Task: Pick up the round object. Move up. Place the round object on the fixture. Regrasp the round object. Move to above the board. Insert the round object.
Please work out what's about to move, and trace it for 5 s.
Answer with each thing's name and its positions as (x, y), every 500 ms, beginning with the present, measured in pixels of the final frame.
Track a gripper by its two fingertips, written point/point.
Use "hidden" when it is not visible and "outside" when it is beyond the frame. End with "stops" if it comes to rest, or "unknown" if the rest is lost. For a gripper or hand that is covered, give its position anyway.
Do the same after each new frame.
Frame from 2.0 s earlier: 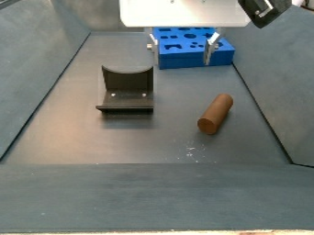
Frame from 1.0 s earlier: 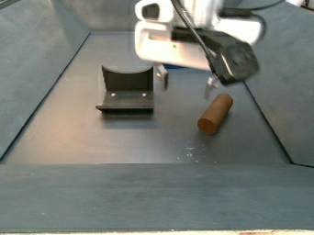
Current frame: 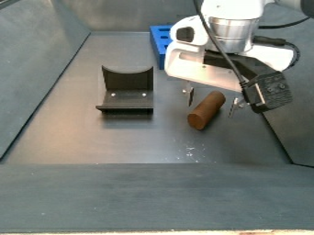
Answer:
brown cylinder: (207, 110) (209, 112) (210, 112) (210, 110) (210, 103) (213, 89) (218, 68) (221, 47) (204, 31) (187, 17) (171, 14)
gripper: (191, 105)/(228, 115) (202, 108)/(218, 112) (202, 107)/(218, 112) (203, 107)/(219, 111) (203, 99)/(220, 104) (205, 84)/(223, 88) (210, 62)/(230, 66) (216, 38)/(237, 42) (192, 21)/(211, 23) (175, 15)/(193, 17) (160, 13)/(177, 15)

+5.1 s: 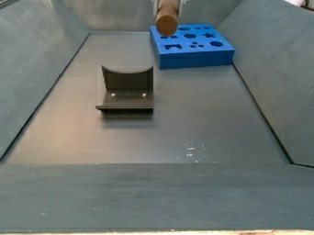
brown cylinder: (168, 14) (156, 27) (144, 31) (131, 31) (127, 53) (127, 73) (128, 81) stops
gripper: (157, 15)/(174, 17) (144, 27)/(164, 28) (132, 30)/(152, 30) (118, 30)/(138, 30) (117, 54)/(136, 54) (118, 81)/(134, 81) (117, 85)/(134, 85) (104, 74)/(142, 73) (98, 49)/(140, 47) (97, 25)/(140, 22) (103, 6)/(143, 3)

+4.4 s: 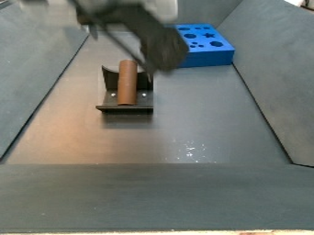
gripper: (97, 32)/(140, 30) (102, 7)/(143, 4) (103, 8)/(143, 3) (104, 10)/(144, 4) (104, 11)/(145, 4) (103, 12)/(144, 5) (103, 12)/(145, 6) (102, 10)/(145, 6) (102, 8)/(146, 5) stops

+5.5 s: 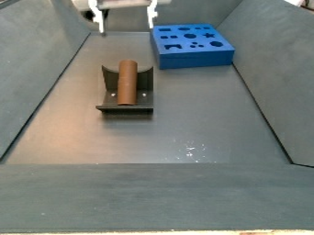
brown cylinder: (128, 82) (128, 82) (128, 82) (130, 78) (137, 68) (144, 54) (155, 26) (168, 2) stops
gripper: (109, 39)/(149, 35) (111, 63)/(148, 61) (112, 79)/(147, 77) (119, 82)/(141, 80) (129, 74)/(146, 73) (137, 53)/(157, 52) (146, 23)/(169, 21) outside outside outside outside

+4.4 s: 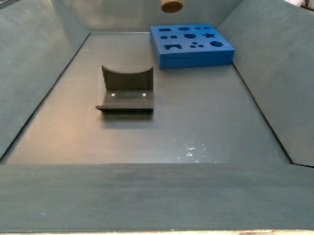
brown cylinder: (172, 1) (170, 1) (169, 1) (169, 1) (172, 1) (179, 2) (186, 5) (186, 11) (186, 14) (189, 17) (191, 18)
gripper: outside outside outside outside outside outside outside (179, 5)/(191, 4) (180, 9)/(191, 8) (183, 13)/(195, 12) (183, 16)/(194, 15)

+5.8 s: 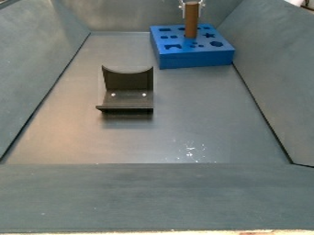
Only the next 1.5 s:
brown cylinder: (191, 20) (193, 24) (195, 28) (196, 30)
gripper: (185, 17)/(197, 16) (188, 24)/(199, 24) (190, 28)/(201, 29) (190, 29)/(201, 30)

